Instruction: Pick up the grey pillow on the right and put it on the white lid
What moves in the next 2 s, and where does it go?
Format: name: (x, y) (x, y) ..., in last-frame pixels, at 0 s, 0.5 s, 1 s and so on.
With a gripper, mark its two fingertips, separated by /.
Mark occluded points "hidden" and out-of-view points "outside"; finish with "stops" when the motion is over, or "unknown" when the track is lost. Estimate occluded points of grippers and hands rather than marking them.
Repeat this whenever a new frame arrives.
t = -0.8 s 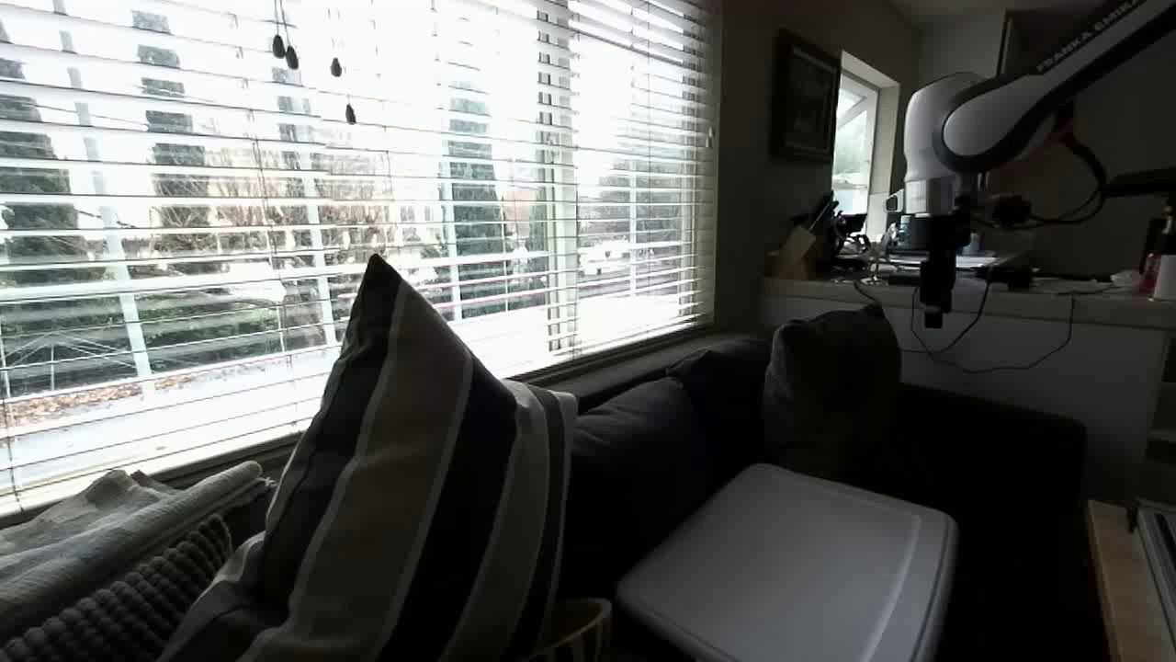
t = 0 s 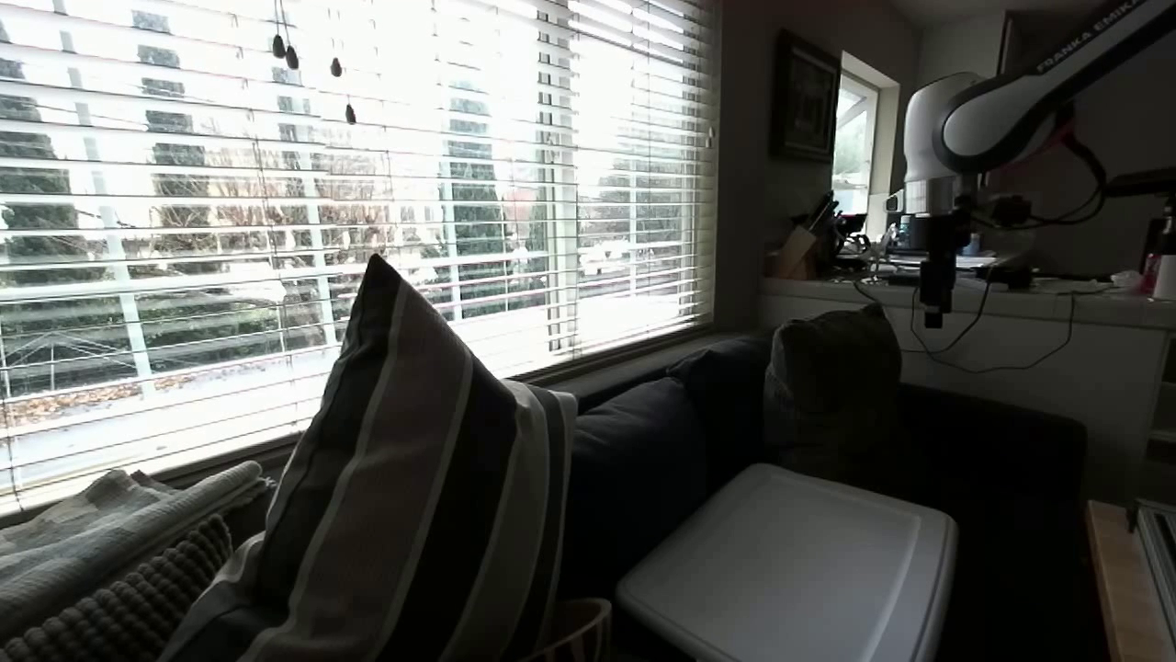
gripper: (942, 312)/(935, 327) (902, 266)/(905, 285) (845, 261)/(864, 278) (818, 295)/(846, 310) (815, 295)/(843, 310)

